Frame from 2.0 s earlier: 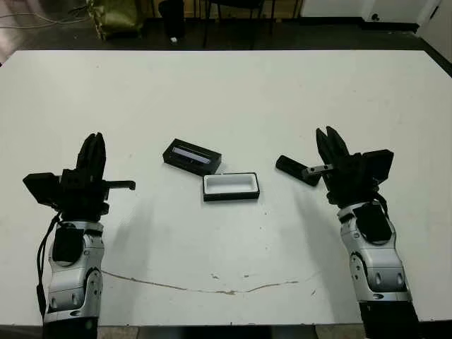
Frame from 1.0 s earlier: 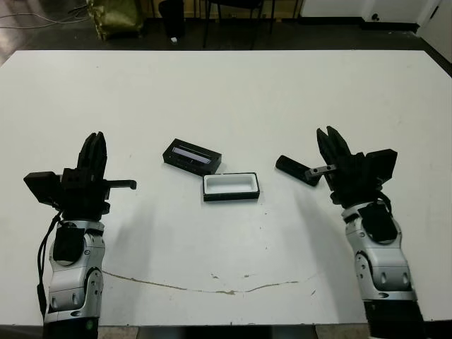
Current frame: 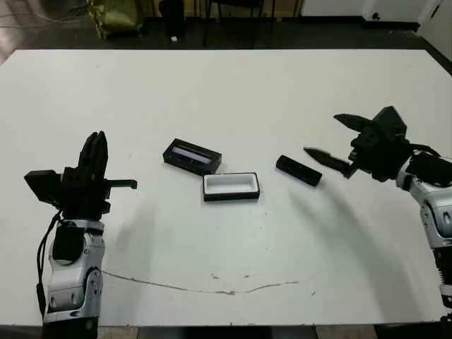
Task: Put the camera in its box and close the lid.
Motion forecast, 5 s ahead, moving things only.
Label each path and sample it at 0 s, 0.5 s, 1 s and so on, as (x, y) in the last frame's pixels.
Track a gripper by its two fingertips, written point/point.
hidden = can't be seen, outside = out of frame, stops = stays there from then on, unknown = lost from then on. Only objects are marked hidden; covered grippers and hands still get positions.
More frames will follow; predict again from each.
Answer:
small black camera: (299, 170) (299, 170) (299, 170) (299, 170) (299, 170) (299, 170) (299, 170) (300, 171) (297, 165) (269, 119) (230, 151)
right gripper: (304, 148)/(333, 117) (298, 161)/(322, 127) (293, 174)/(311, 138) (292, 177)/(311, 142) (290, 181)/(311, 147) (291, 186)/(310, 153) (295, 187)/(308, 161) (300, 183)/(308, 167) (298, 174)/(304, 163) (276, 130)/(278, 112) (242, 160)/(239, 142)

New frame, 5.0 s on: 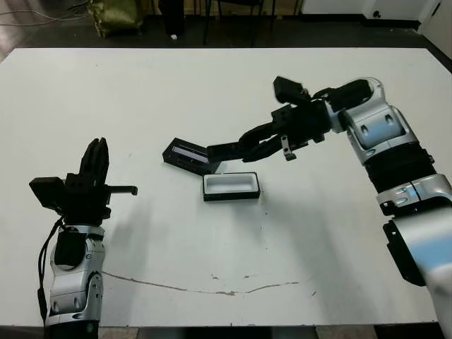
small black camera: (230, 151) (232, 168) (238, 173) (236, 175) (233, 178) (229, 180) (228, 182) stops
right gripper: (242, 160)/(239, 142) (244, 176)/(240, 158) (250, 181)/(245, 163) (248, 182)/(243, 165) (245, 184)/(240, 167) (242, 186)/(237, 169) (240, 188)/(235, 170) (238, 189)/(233, 171) (238, 189)/(233, 171) (237, 195)/(231, 170) (236, 172)/(233, 148)

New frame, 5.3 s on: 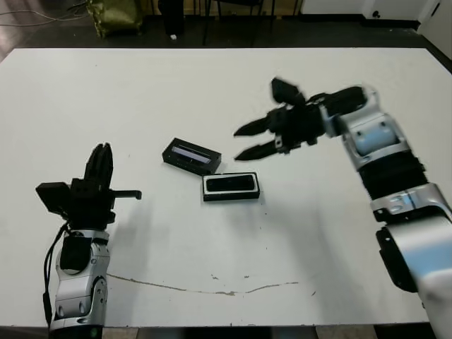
left gripper: (100, 143)/(108, 143) (102, 143)/(109, 143) (102, 143)/(109, 143) (103, 145)/(110, 144) (103, 145)/(110, 144) (103, 145)/(110, 144) (97, 110)/(106, 111) (142, 85)/(147, 91) (162, 92)/(164, 99) (172, 106)/(172, 113) (181, 124)/(179, 131)
right gripper: (234, 159)/(234, 135) (239, 148)/(243, 133) (236, 149)/(242, 141) (234, 168)/(239, 160) (238, 179)/(243, 170) (252, 183)/(256, 175) (277, 157)/(284, 150) (284, 149)/(291, 143) (281, 153)/(289, 148) (278, 160)/(285, 154) (276, 162)/(284, 157)

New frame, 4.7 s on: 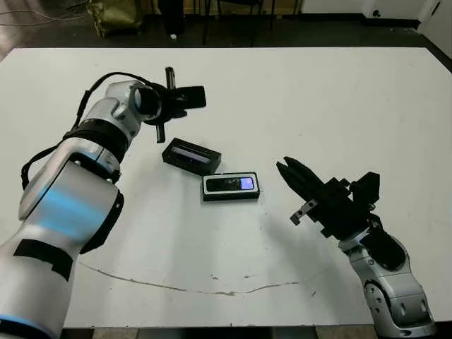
black box lid: (192, 157) (192, 158) (192, 160) (191, 162) (190, 167) (190, 169) (188, 176) stops
left gripper: (177, 112)/(175, 119) (182, 128)/(179, 135) (184, 138)/(182, 145) (186, 142)/(183, 148) (184, 148)/(182, 154) (182, 150)/(179, 155) (177, 161)/(173, 167) (177, 145)/(174, 156) (165, 145)/(175, 157) (153, 144)/(176, 158) (147, 149)/(180, 165)

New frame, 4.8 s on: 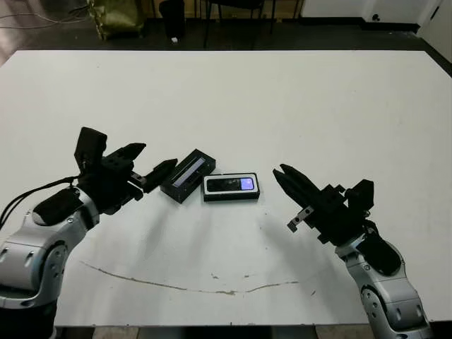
black box lid: (187, 175) (187, 175) (187, 175) (187, 175) (187, 175) (187, 175) (187, 174) (187, 171) (181, 155) (161, 105) (194, 132)
left gripper: (146, 144)/(177, 159) (148, 156)/(184, 174) (153, 165)/(190, 186) (158, 166)/(195, 189) (159, 166)/(196, 191) (159, 171)/(194, 197) (159, 174)/(191, 199) (162, 175)/(186, 194) (155, 163)/(176, 178) (131, 112)/(157, 133) (165, 128)/(181, 152)
right gripper: (273, 169)/(280, 165) (272, 170)/(279, 165) (271, 170)/(278, 165) (271, 171)/(278, 165) (270, 172)/(277, 166) (270, 172)/(277, 166) (270, 172)/(277, 166) (269, 172)/(276, 167) (268, 173)/(275, 167) (268, 174)/(275, 168) (285, 161)/(292, 156)

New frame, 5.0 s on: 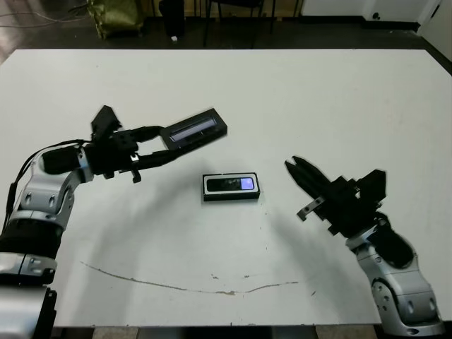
black box lid: (194, 132) (222, 162) (228, 173) (228, 176) (226, 174) (226, 176) (228, 170) (228, 168) (228, 172) (228, 178) (228, 181)
left gripper: (165, 128)/(181, 152) (194, 151)/(205, 177) (201, 162)/(210, 188) (201, 165)/(210, 190) (199, 164)/(208, 187) (200, 166)/(209, 188) (202, 160)/(210, 185) (202, 159)/(210, 184) (202, 163)/(210, 189) (203, 169)/(210, 194) (203, 172)/(210, 198)
right gripper: (285, 161)/(292, 156) (316, 139)/(325, 136) (317, 140)/(325, 136) (314, 144)/(323, 139) (311, 145)/(319, 141) stops

